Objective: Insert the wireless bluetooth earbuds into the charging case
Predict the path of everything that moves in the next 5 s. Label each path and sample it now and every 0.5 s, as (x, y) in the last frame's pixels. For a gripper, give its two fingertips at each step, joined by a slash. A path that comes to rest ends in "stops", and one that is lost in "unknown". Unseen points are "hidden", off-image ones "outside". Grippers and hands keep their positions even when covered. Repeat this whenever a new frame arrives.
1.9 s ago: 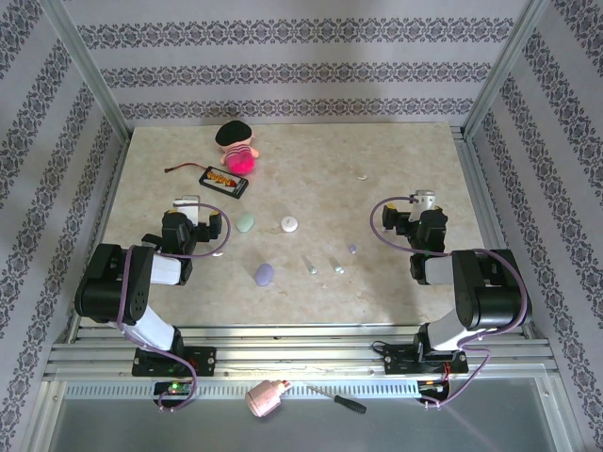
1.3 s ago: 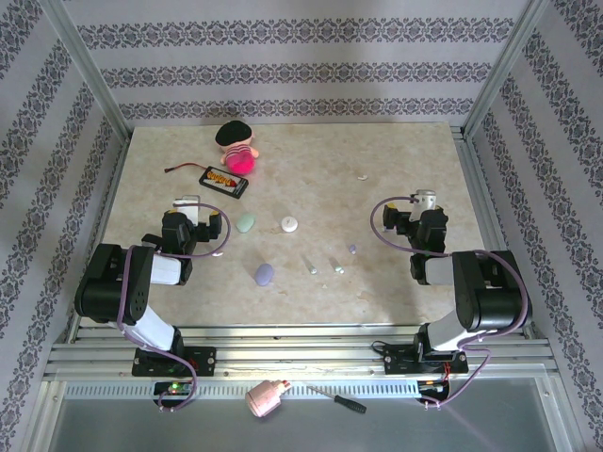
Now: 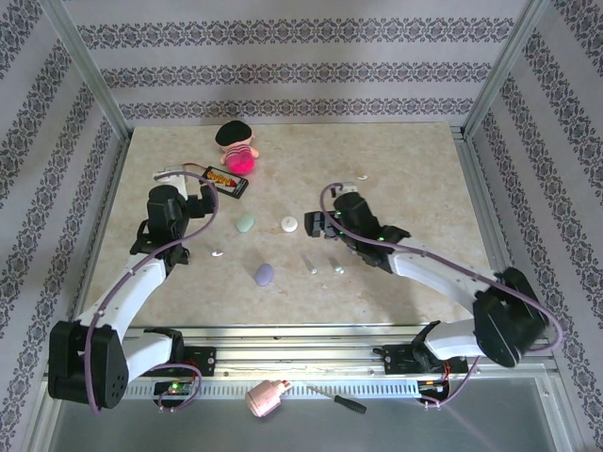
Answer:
white round charging case: (289, 224) hidden hidden hidden hidden hidden (286, 224) (284, 224) (282, 220) (287, 216) (287, 210)
robot's left gripper: (172, 188)/(207, 185) (176, 211)/(210, 207) (177, 219)/(211, 216) (177, 219)/(211, 216) (178, 219)/(213, 217) (181, 219)/(215, 217) (204, 218)/(234, 214) (245, 222)/(262, 214) (272, 217)/(281, 208) (285, 222)/(288, 219) (285, 215)/(287, 215)
robot's right gripper: (312, 216)/(344, 213) (276, 222)/(306, 220) (279, 224)/(299, 222) (280, 227)/(298, 225) (282, 226)/(299, 225) (283, 227)/(295, 224) (286, 228)/(294, 218) (285, 231)/(290, 219) (285, 230)/(289, 218) (284, 226)/(289, 214) (292, 234)/(300, 207)

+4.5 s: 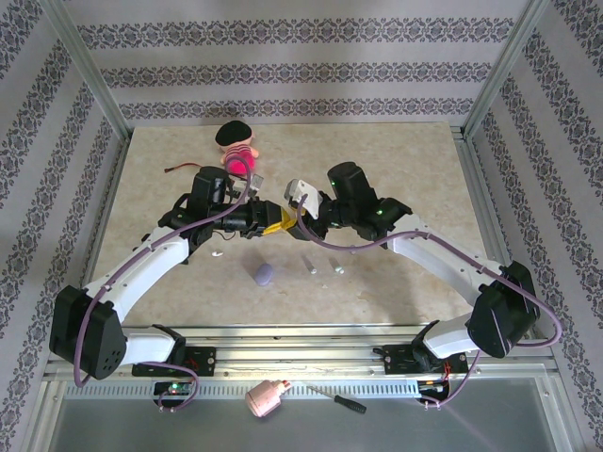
white round charging case: (287, 216) (287, 210) (284, 205) (282, 201) (281, 202) (282, 205) (282, 209) (281, 221) (280, 227) stops
robot's left gripper: (285, 222)/(288, 219) (285, 215)/(287, 214) (282, 205)/(283, 209) (285, 204)/(285, 209) (284, 207)/(284, 212) (284, 210)/(284, 215) (282, 212)/(285, 231) (281, 222)/(283, 236) (283, 228)/(283, 237) stops
robot's right gripper: (284, 226)/(289, 214) (292, 234)/(300, 207) (302, 214)/(304, 197) (289, 214)/(289, 208) (288, 214)/(288, 208) (288, 214)/(288, 211) (288, 215)/(288, 212) (289, 229)/(289, 226) stops

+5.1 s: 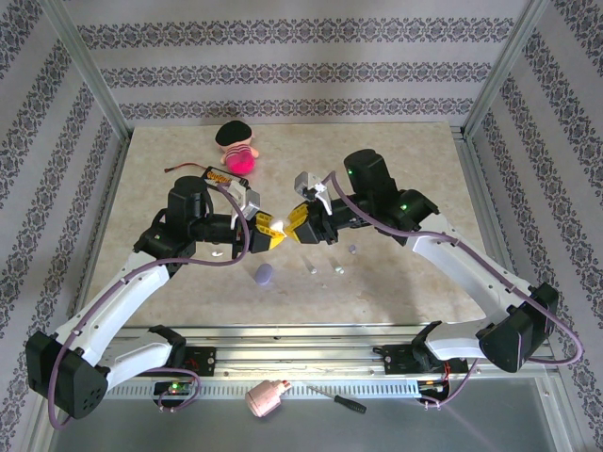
white round charging case: (278, 227) (279, 226) (279, 218) (278, 211) (280, 205) (280, 205) (281, 205) (280, 207) (279, 213) (276, 215) (275, 217)
robot's left gripper: (282, 230)/(283, 236) (280, 232)/(281, 238) (281, 222)/(282, 228) (280, 214)/(282, 220) (281, 209)/(284, 214) (281, 208)/(284, 213) (282, 209)/(284, 214) (281, 208)/(284, 214) (280, 215)/(283, 219) (278, 218)/(280, 223) (276, 219)/(278, 224)
robot's right gripper: (286, 232)/(287, 227) (286, 218)/(293, 201) (304, 191)/(318, 166) (355, 162)/(374, 168) (363, 167)/(374, 174) (363, 172)/(371, 176) (364, 174)/(369, 177) (359, 183)/(363, 184) (342, 228)/(347, 228) (338, 224)/(354, 224) (340, 223)/(357, 229)

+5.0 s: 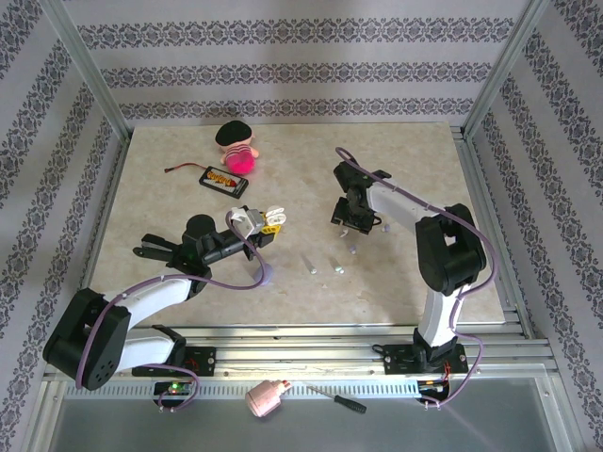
white round charging case: (275, 217) (279, 219) (280, 221) (282, 224) (284, 221) (285, 215) (285, 213) (285, 211) (286, 209) stops
robot's left gripper: (276, 219)/(278, 224) (279, 222)/(282, 227) (280, 223)/(283, 228) (281, 225)/(284, 230) (286, 227)/(289, 232) (290, 218)/(293, 222) (291, 219)/(293, 222) (292, 216)/(294, 220) (292, 215)/(295, 219) stops
robot's right gripper: (340, 223)/(357, 229) (341, 229)/(350, 232) (343, 230)/(349, 232) (339, 226)/(345, 227) (326, 201)/(332, 200) (301, 204)/(308, 202) (290, 205)/(296, 202) stops

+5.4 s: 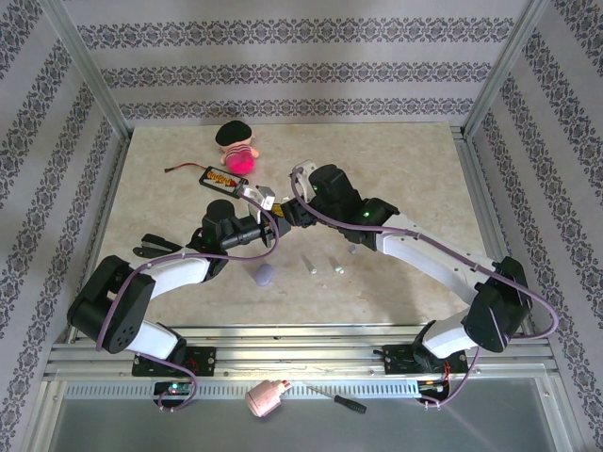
robot's right gripper: (286, 206)/(301, 197) (293, 197)/(314, 191) (295, 198)/(305, 197) (294, 201)/(299, 200) (292, 208)/(298, 206) (289, 205)/(307, 199) (289, 206)/(308, 201) (294, 206)/(312, 201) (306, 199)/(325, 195) (297, 203)/(317, 195) (300, 203)/(318, 198)

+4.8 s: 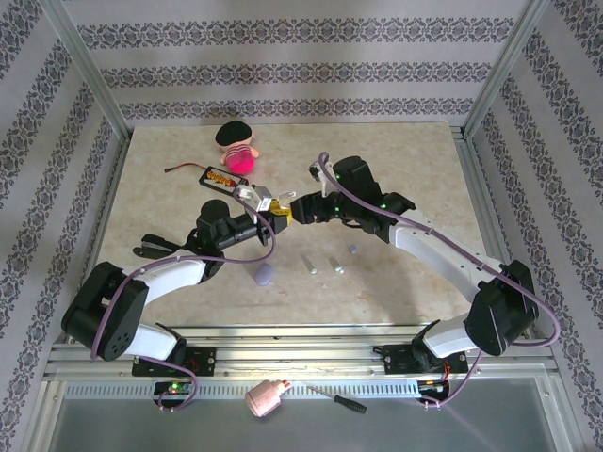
white round charging case: (287, 200) (283, 199) (241, 165) (201, 156) (169, 149) stops
white earbud: (289, 202) (286, 201) (245, 166) (205, 156) (172, 149) stops
robot's left gripper: (289, 206)/(292, 210) (284, 203)/(288, 207) (243, 171)/(247, 174) (191, 153)/(195, 153) (173, 156)/(177, 155) stops
robot's right gripper: (293, 207)/(311, 200) (303, 202)/(326, 195) (289, 220)/(314, 208) (240, 266)/(249, 245) (217, 258)/(223, 244) (208, 255)/(213, 244) (212, 252)/(215, 246) (231, 252)/(235, 246) (223, 255)/(230, 241) (215, 254)/(221, 242) (216, 250)/(218, 247)

